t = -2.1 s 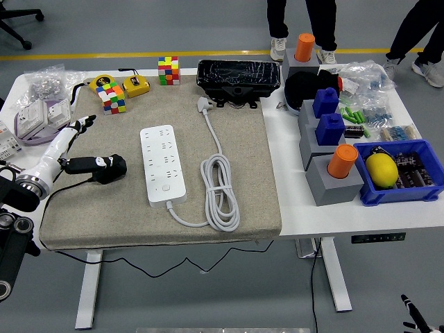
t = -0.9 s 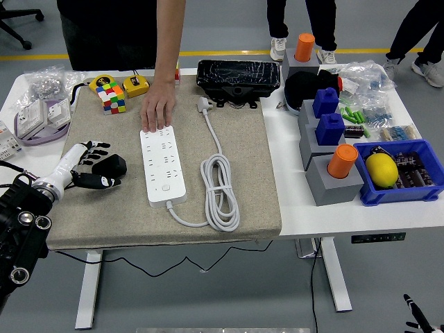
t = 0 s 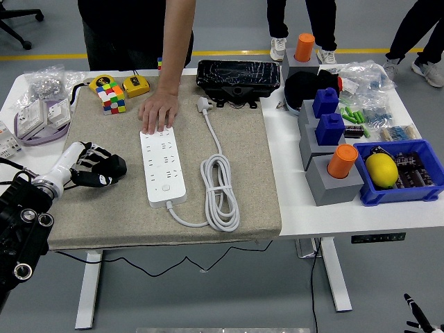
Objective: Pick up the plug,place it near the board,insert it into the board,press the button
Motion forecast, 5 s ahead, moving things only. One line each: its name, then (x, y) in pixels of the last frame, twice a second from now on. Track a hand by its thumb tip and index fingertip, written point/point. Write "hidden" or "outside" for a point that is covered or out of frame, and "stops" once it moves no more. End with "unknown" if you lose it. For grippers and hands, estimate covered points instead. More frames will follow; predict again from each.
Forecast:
black power adapter plug: (109, 169) (109, 167) (109, 164) (113, 160) (127, 148) (136, 144) (138, 153) (138, 156) stops
left robot hand: (117, 180)/(111, 155) (114, 177)/(110, 155) (115, 174)/(110, 153) (119, 169)/(114, 148) (132, 157)/(128, 135) (141, 154)/(138, 130) (142, 163)/(139, 139) (143, 166)/(139, 143) stops

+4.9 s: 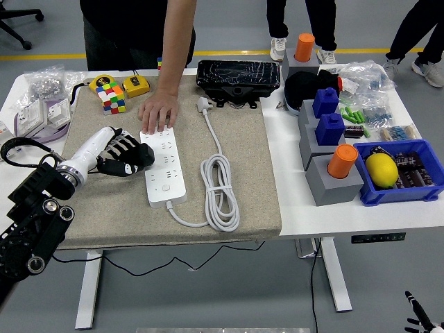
left robot hand: (142, 167)/(139, 144) (142, 167)/(139, 144) (142, 168)/(139, 145) (142, 169)/(138, 146) (141, 169)/(138, 146) (141, 169)/(138, 145) (141, 168)/(139, 144) (141, 170)/(140, 145) (141, 171)/(140, 145) (142, 175)/(140, 140) (155, 146)/(139, 117)

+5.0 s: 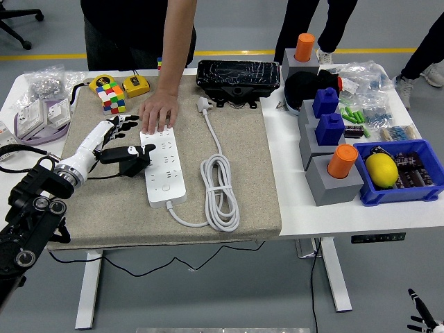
left robot hand: (155, 146)/(139, 117) (120, 116)/(89, 94) (144, 130)/(116, 110) (164, 155)/(140, 137) (158, 165)/(133, 149) (157, 168)/(132, 153) (166, 167)/(141, 149) (176, 169)/(151, 149) (184, 168)/(162, 150) (188, 155)/(166, 133) (189, 164)/(183, 134)

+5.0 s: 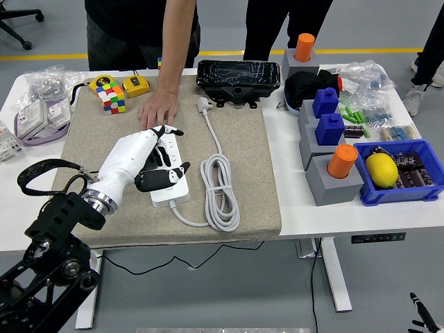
left robot hand: (189, 164)/(183, 134) (172, 193)/(182, 176) (166, 206)/(177, 176) (161, 211)/(171, 188) (162, 209)/(171, 189) (159, 205)/(167, 183) (162, 207)/(171, 182) (162, 209)/(171, 183) (162, 210)/(171, 187) (163, 210)/(172, 186) (159, 199)/(168, 175)

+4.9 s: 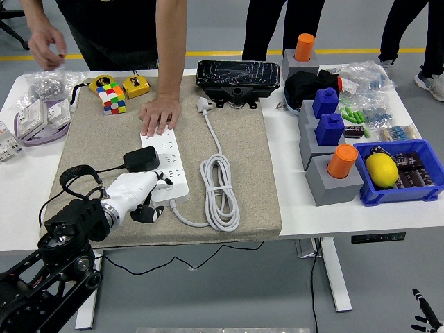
left robot hand: (163, 207)/(172, 183) (145, 166)/(151, 140) (98, 153)/(93, 128) (98, 158)/(87, 126) (96, 159)/(84, 125) (107, 168)/(97, 135) (137, 183)/(138, 156) (152, 196)/(161, 183) (157, 197)/(167, 185) (158, 197)/(168, 186) (160, 198)/(170, 187)
human hand on the left: (63, 55)/(60, 62) (146, 130)/(144, 149) (156, 146)/(164, 165) (157, 147)/(167, 166) (157, 146)/(168, 164) (59, 55)/(58, 60) outside outside outside outside outside

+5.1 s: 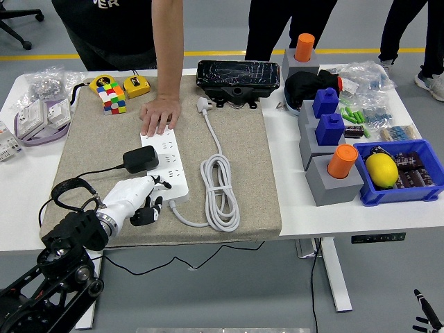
left robot hand: (160, 198)/(171, 187) (159, 198)/(171, 188) (161, 201)/(172, 189) (153, 175)/(164, 154) (166, 151)/(167, 117) (177, 152)/(164, 111) (171, 166)/(157, 124) (159, 172)/(153, 133) (155, 173)/(150, 140) (153, 170)/(150, 146) (153, 169)/(151, 148)

